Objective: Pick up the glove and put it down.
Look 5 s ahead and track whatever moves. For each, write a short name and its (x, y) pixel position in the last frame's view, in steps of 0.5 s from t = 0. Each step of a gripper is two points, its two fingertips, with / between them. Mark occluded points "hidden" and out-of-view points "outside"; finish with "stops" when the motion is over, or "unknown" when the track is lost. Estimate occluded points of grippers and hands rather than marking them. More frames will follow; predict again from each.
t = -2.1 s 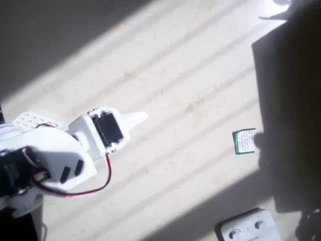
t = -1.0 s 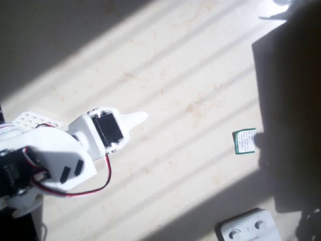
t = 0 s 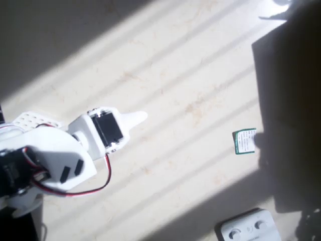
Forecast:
gripper: (142, 116)/(142, 116) (147, 116)/(147, 116) (191, 53)/(191, 53) outside outside outside outside outside outside (300, 35)/(305, 33) (301, 169)/(305, 169)

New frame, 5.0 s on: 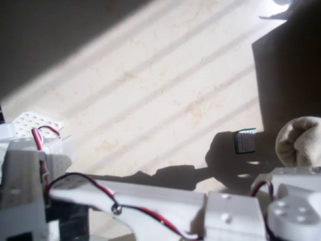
beige fabric glove: (310, 155) (277, 166) (269, 167) (269, 166) hidden (269, 166) stops
gripper: (301, 169)/(305, 169) (260, 179)/(264, 180) (251, 174)/(254, 175) (246, 176)/(272, 175) (288, 125)/outside (251, 66)/(278, 53) (251, 64)/(252, 64) (251, 64)/(251, 64) (258, 63)/(259, 63) (267, 68)/(267, 68) (220, 93)/(220, 93)

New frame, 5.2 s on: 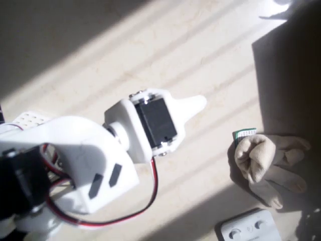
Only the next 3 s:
gripper: (200, 100)/(200, 100) (175, 110)/(175, 109) (169, 109)/(169, 109) (165, 109)/(165, 109) (149, 113)/(149, 113) (133, 118)/(133, 118) (133, 118)/(133, 118)

